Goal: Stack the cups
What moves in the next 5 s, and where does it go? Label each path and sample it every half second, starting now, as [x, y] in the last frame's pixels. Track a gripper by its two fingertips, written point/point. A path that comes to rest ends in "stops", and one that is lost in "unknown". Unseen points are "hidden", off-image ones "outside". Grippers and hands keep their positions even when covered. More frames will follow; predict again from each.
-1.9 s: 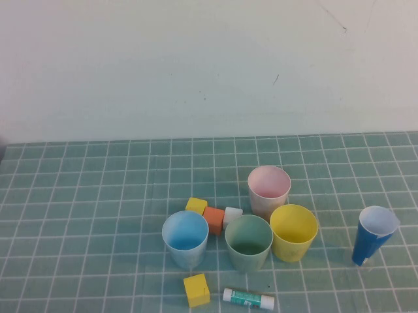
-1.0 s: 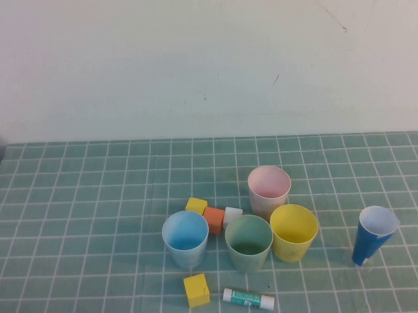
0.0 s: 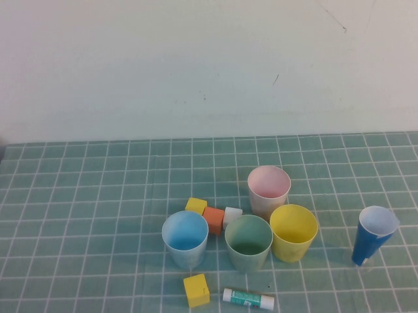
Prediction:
light blue cup: [185, 239] [185, 239] [185, 239] [185, 239] [185, 239] [185, 239] [188, 182] [244, 216] [249, 234] [250, 237] [250, 237]
robot's left gripper: [3, 297]/[3, 297] outside [40, 213]/[40, 213] [134, 210]/[134, 210] [163, 219]/[187, 231] [180, 243]/[187, 246] [187, 187]/[188, 187] [245, 218]/[245, 218] [243, 229]/[251, 234] [235, 174]/[237, 175] [135, 231]/[135, 231]

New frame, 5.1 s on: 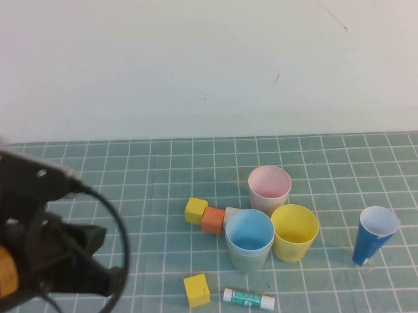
pink cup: [269, 192] [269, 192] [269, 192] [269, 192] [271, 177] [290, 143] [295, 197] [295, 222] [302, 215] [284, 210] [259, 206]
yellow cup: [294, 233] [294, 233] [294, 233] [294, 233] [294, 233] [294, 233] [294, 233] [295, 233] [300, 223] [281, 218] [254, 216]
robot's left gripper: [114, 239]/[114, 239] [53, 272]/[53, 273] [37, 276]/[38, 276] [26, 287]/[26, 287] [25, 288]/[25, 288] [24, 288]/[25, 288] [21, 284]/[21, 284] [20, 283]/[20, 283] [17, 282]/[18, 282] [17, 292]/[17, 292] [20, 298]/[20, 298]
robot's right gripper: outside [351, 166]/[351, 166] [296, 166]/[302, 159] [273, 184]/[287, 172] [279, 174]/[280, 174] [313, 140]/[314, 139] [305, 192]/[306, 191] [300, 209]/[314, 197] [306, 226]/[308, 224] [316, 156]/[317, 155] [258, 199]/[259, 198]

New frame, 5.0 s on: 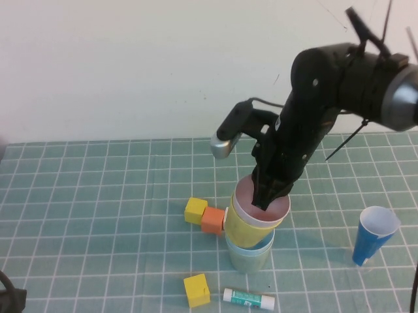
pink cup: [259, 206] [251, 226] stops
yellow cup: [254, 216] [250, 232] stops
robot's left gripper: [20, 298]/[20, 298] [13, 301]/[13, 301] outside outside outside outside outside outside outside outside outside
robot's right gripper: [258, 199]/[259, 198] [261, 207]/[268, 196] [276, 165]/[276, 165] [414, 200]/[414, 199] [412, 257]/[412, 257] outside outside outside outside stops

